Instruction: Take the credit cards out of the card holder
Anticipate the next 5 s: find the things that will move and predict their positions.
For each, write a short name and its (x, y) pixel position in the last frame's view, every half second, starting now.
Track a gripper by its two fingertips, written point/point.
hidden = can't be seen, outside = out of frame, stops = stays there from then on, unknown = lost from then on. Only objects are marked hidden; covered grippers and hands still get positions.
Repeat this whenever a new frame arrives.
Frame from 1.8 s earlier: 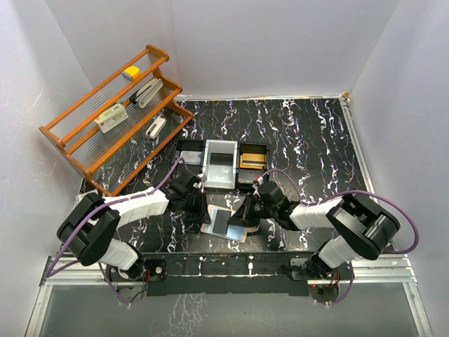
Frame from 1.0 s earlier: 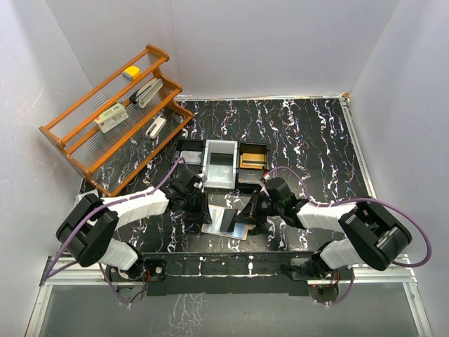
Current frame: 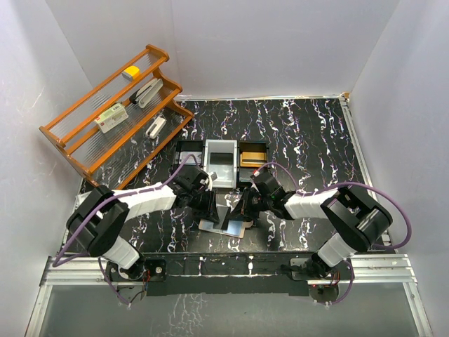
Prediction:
black credit card: (222, 218) (222, 218) (223, 218) (223, 218) (228, 218) (235, 216) (238, 203) (255, 174) (258, 153) hidden hidden
robot's left gripper: (217, 220)/(219, 220) (215, 221)/(216, 221) (215, 221)/(216, 221) (215, 221)/(216, 221) (215, 221)/(216, 221) (209, 220)/(212, 220) (212, 207)/(220, 208) (201, 201)/(215, 201) (187, 200)/(207, 198) (179, 204)/(201, 201) (163, 204)/(186, 197)
robot's right gripper: (229, 217)/(229, 217) (230, 218)/(230, 218) (226, 218)/(228, 219) (224, 218)/(225, 218) (229, 217)/(229, 217) (236, 216)/(236, 216) (240, 204)/(240, 204) (256, 175)/(256, 175) (256, 146)/(256, 146) (251, 155)/(251, 155) (220, 150)/(220, 150)

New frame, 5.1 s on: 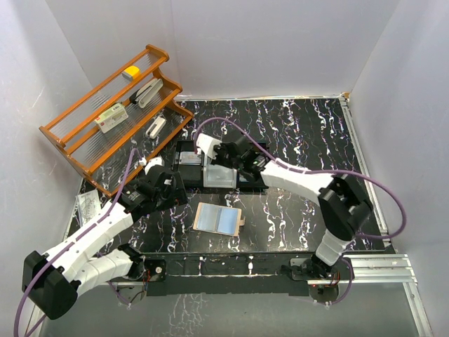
robot's left gripper: (162, 204)/(185, 197) (161, 205)/(184, 199) (161, 205)/(184, 199) (162, 206)/(185, 199) (164, 206)/(186, 200) (159, 204)/(181, 194) (155, 204)/(177, 193) (155, 205)/(177, 194) (163, 205)/(185, 196) (183, 211)/(197, 207) (166, 210)/(183, 203)
robot's right gripper: (220, 151)/(220, 151) (222, 154)/(222, 154) (220, 158)/(221, 155) (216, 163)/(221, 149) (208, 152)/(227, 139) (210, 203)/(229, 203) (200, 212)/(220, 212) (206, 212)/(217, 212) (210, 212)/(216, 212) (207, 211)/(216, 212) (197, 212)/(213, 211)

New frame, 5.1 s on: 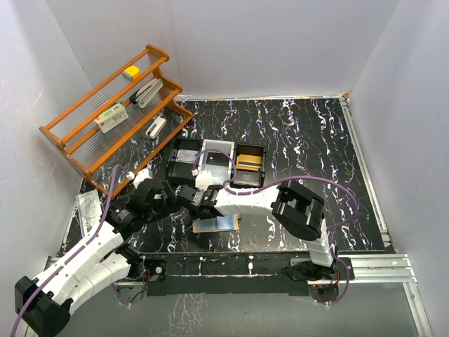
robot's left gripper: (163, 211)/(179, 203) (165, 210)/(181, 202) (188, 217)/(201, 212) (202, 223)/(209, 221) (194, 219)/(204, 215) (201, 220)/(208, 218) (213, 218)/(218, 216) (225, 214)/(231, 213) (213, 209)/(221, 208) (215, 215)/(223, 213) (219, 216)/(222, 215)
robot's right gripper: (199, 213)/(213, 211) (200, 212)/(212, 211) (201, 210)/(211, 211) (200, 209)/(210, 211) (200, 209)/(210, 210) (200, 208)/(210, 210) (204, 202)/(221, 206) (225, 197)/(235, 200) (224, 210)/(230, 212) stops

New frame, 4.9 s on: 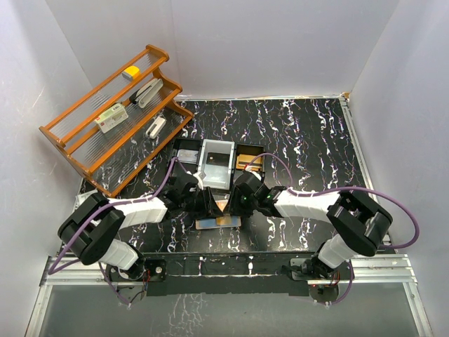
orange credit card: (223, 213) (222, 212) (217, 211) (213, 209) (213, 203) (217, 195) (223, 187) (225, 182) (226, 178) (232, 168) (240, 164)
robot's left gripper: (218, 216)/(223, 214) (219, 215)/(219, 215) (213, 214)/(213, 214) (212, 211)/(212, 211) (210, 205)/(210, 205) (211, 195)/(211, 195) (217, 189)/(217, 189) (220, 191)/(220, 191) (218, 193)/(219, 193) (190, 189)/(206, 183) (179, 193)/(198, 187)
robot's right gripper: (224, 212)/(230, 213) (224, 212)/(229, 213) (223, 211)/(229, 213) (220, 206)/(231, 208) (222, 194)/(238, 200) (231, 182)/(243, 185) (229, 187)/(235, 188) (227, 189)/(228, 190) (228, 189)/(228, 189) (240, 158)/(240, 158) (252, 156)/(252, 156)

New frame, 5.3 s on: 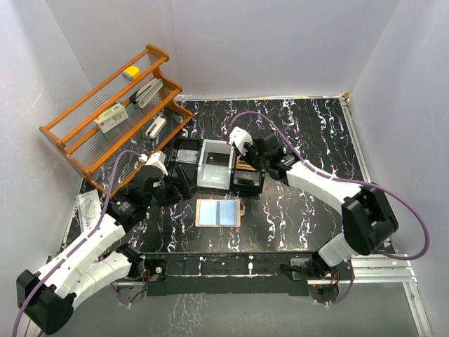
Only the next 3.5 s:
robot's left gripper: (178, 194)/(198, 188) (177, 195)/(196, 189) (176, 196)/(196, 190) (176, 196)/(196, 190) (170, 191)/(192, 185) (147, 157)/(174, 150) (121, 139)/(148, 130) unknown
robot's right gripper: (250, 156)/(250, 156) (251, 154)/(251, 154) (250, 161)/(251, 157) (253, 162)/(255, 155) (246, 153)/(254, 140) (261, 120)/(288, 114) (281, 113)/(311, 113) unknown

